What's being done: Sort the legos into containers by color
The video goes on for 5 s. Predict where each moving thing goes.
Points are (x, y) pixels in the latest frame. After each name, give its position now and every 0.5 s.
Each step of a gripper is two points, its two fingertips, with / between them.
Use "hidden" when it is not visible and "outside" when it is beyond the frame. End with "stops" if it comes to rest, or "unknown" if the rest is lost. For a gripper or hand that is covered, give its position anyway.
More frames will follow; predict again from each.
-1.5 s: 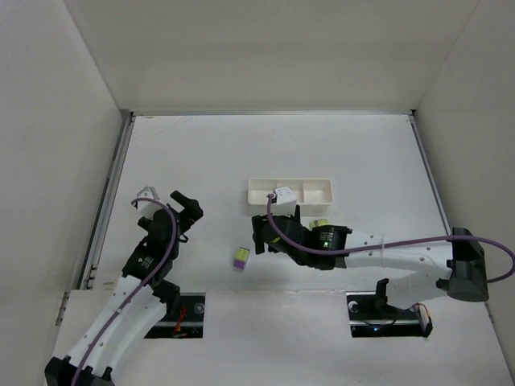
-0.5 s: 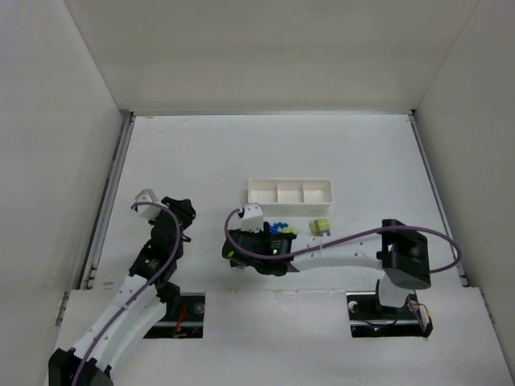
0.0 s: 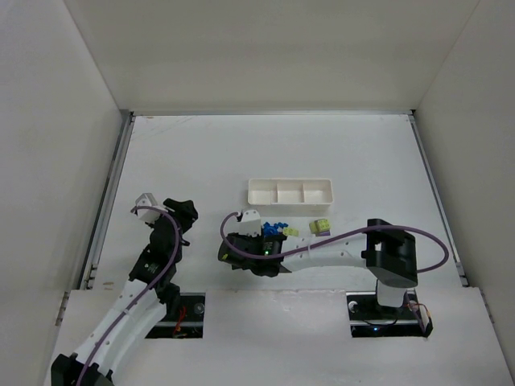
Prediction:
lime green square brick: hidden hidden hidden hidden hidden (252, 184) (252, 184) (264, 185) (274, 189) hidden (262, 199)
purple brick with blue flower print: hidden hidden hidden hidden hidden (241, 187) (240, 185) (233, 183) (235, 189) (243, 198) (262, 200)
robot's left gripper: (179, 210)/(189, 201) (182, 210)/(193, 201) (183, 211)/(194, 202) (186, 211)/(199, 201) (213, 200)/(223, 192) (234, 195)/(237, 185) (235, 187)/(237, 183) (227, 187)/(228, 183) (228, 193)/(230, 189) (230, 198)/(236, 196) (256, 199)/(263, 198)
robot's right gripper: (236, 255)/(250, 253) (239, 256)/(256, 252) (240, 251)/(250, 249) (249, 244)/(259, 242) (265, 192)/(272, 193) (252, 183)/(256, 184) (248, 181)/(251, 183) (260, 187)/(262, 190) (275, 187)/(279, 190) (265, 187)/(274, 189) (296, 178)/(302, 180)

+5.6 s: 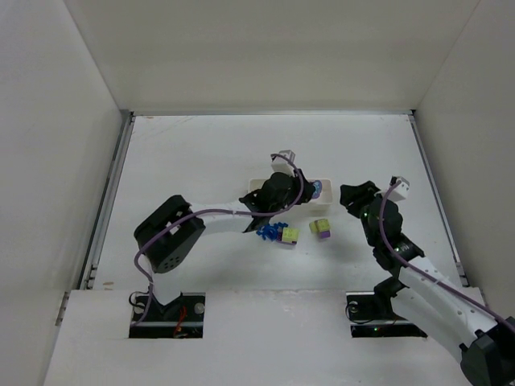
plain purple brick: (286, 236) (286, 236) (286, 236) (286, 236) (284, 237) (281, 239) (280, 234) (280, 223) stops
lime green curved brick: (290, 237) (290, 237) (290, 237) (290, 237) hidden hidden hidden (284, 221) (286, 217) stops
robot's left gripper: (306, 188)/(314, 188) (311, 184)/(324, 184) (277, 184)/(288, 184) (248, 201)/(258, 200) (237, 202)/(246, 200) (234, 200)/(243, 198) (235, 203)/(245, 201) (263, 210)/(275, 208) (272, 217)/(282, 214) (272, 211)/(282, 207) (273, 211)/(282, 206)
robot's right gripper: (343, 185)/(352, 190) (342, 184)/(354, 191) (300, 219)/(314, 220) (278, 230)/(301, 221) (274, 242)/(293, 228) (278, 242)/(290, 233) (282, 236)/(291, 229) (282, 222)/(291, 217) (283, 218)/(293, 213) stops

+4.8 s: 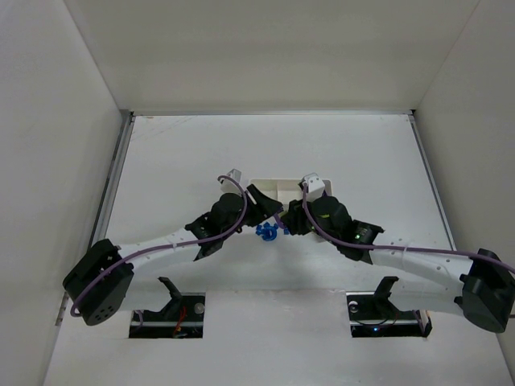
plain purple brick: (281, 220) (281, 220) (280, 214) (301, 192) (312, 193) (312, 194) (311, 194) hidden hidden hidden hidden
lime green curved brick: (286, 216) (286, 216) (305, 200) (324, 192) (333, 191) (333, 192) (320, 193) (300, 189) (286, 184) (282, 181) (282, 181)
lime green curved brick: hidden hidden (314, 196) (330, 192) (339, 191) (338, 192) (325, 193) (305, 189) (292, 184) (287, 182) (287, 182)
robot's left gripper: (271, 208)/(280, 203) (276, 209)/(280, 207) (275, 205)/(279, 203) (296, 181)/(301, 180) (306, 182)/(312, 182) (302, 183)/(314, 184) (287, 185)/(298, 182) (272, 203)/(278, 190) (271, 190)/(273, 179) (273, 188)/(277, 178) (277, 185)/(280, 177)
robot's right gripper: (282, 217)/(291, 212) (281, 216)/(291, 212) (296, 205)/(305, 202) (320, 193)/(329, 193) (329, 190)/(338, 191) (329, 192)/(338, 193) (319, 196)/(327, 198) (294, 189)/(300, 191) (283, 181)/(287, 186) (282, 177)/(283, 182) (282, 178)/(283, 184)

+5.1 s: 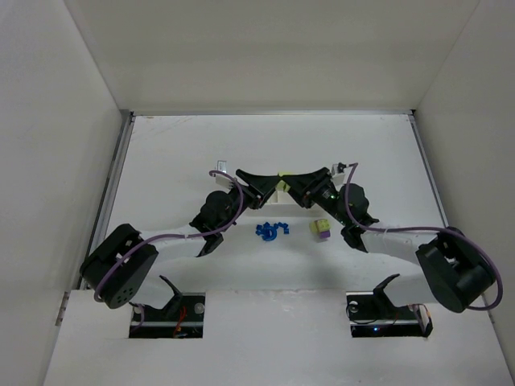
lime green curved brick: (282, 181) (282, 180) (282, 180) (280, 180) (280, 180) (280, 181) (272, 178) (259, 171) (258, 180) (260, 187) hidden
robot's left gripper: (277, 184)/(280, 177) (277, 183)/(280, 177) (275, 184)/(278, 179) (274, 185)/(277, 179) (274, 186)/(277, 179) (276, 188)/(279, 181) (276, 188)/(279, 182) (255, 177)/(258, 171) (246, 185)/(251, 179) (251, 191)/(260, 186) (256, 190)/(269, 188)
robot's right gripper: (282, 177)/(282, 184) (282, 176)/(281, 185) (288, 173)/(286, 183) (287, 177)/(287, 183) (287, 178)/(287, 183) (287, 179)/(286, 184) (287, 180)/(287, 185) (285, 185)/(287, 190) (269, 182)/(274, 188) (280, 184)/(285, 188) (312, 199)/(327, 205)

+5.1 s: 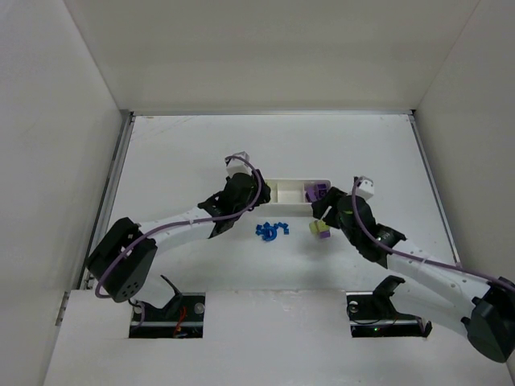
small lime green brick: (314, 227) (314, 227) (315, 225) (311, 207) (293, 204) (287, 204) (289, 204) (297, 197) (306, 192) (310, 196) (307, 197)
lime green square brick: (322, 225) (322, 225) hidden hidden (304, 204) (300, 205) (304, 205) (321, 202) (336, 200) (335, 202) (324, 205)
purple brick with orange print: (323, 232) (323, 232) hidden hidden (299, 206) (294, 208) (298, 207) (315, 203) (330, 201) (329, 204) (319, 207)
robot's left gripper: (255, 190)/(269, 188) (254, 192)/(269, 191) (266, 200)/(278, 199) (278, 205)/(291, 203) (284, 202)/(294, 200) (284, 197)/(289, 196) (286, 197)/(289, 196) (285, 191)/(288, 190) (302, 188)/(305, 187) (306, 186)/(315, 184) (296, 190)/(306, 186)
robot's right gripper: (313, 203)/(329, 209) (315, 223)/(336, 227) (319, 226)/(329, 227) (314, 211)/(323, 213) (296, 206)/(303, 207) (291, 207)/(298, 208) (295, 206)/(301, 207) (315, 196)/(320, 198) (326, 199)/(331, 202) (326, 202)/(332, 205) (316, 206)/(322, 208)

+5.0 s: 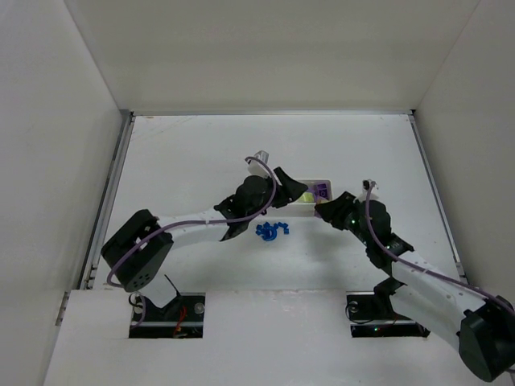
lime green square brick: (324, 205) (304, 199) (292, 199) (289, 197) (287, 196) (283, 197) (284, 198) (285, 199) (287, 199) (295, 195) (286, 194)
purple brick with orange print: (319, 207) (298, 201) (286, 202) (282, 201) (281, 200) (277, 200) (277, 201) (276, 203) (275, 203) (268, 202) (261, 196)
robot's left gripper: (296, 190)/(306, 186) (282, 198)/(291, 192) (279, 194)/(285, 188) (280, 193)/(285, 188) (280, 192)/(284, 188) (274, 191)/(278, 188) (272, 193)/(275, 189) (272, 194)/(275, 190) (273, 195)/(276, 191) (263, 193)/(266, 189) (254, 188)/(257, 184)
robot's right gripper: (316, 206)/(321, 208) (295, 200)/(299, 202) (282, 202)/(285, 204) (279, 200)/(281, 202) (277, 199)/(280, 201) (276, 198)/(280, 203) (280, 195)/(283, 199) (280, 197)/(282, 199) (283, 198)/(285, 200) (291, 193)/(293, 195) (275, 188)/(280, 190)

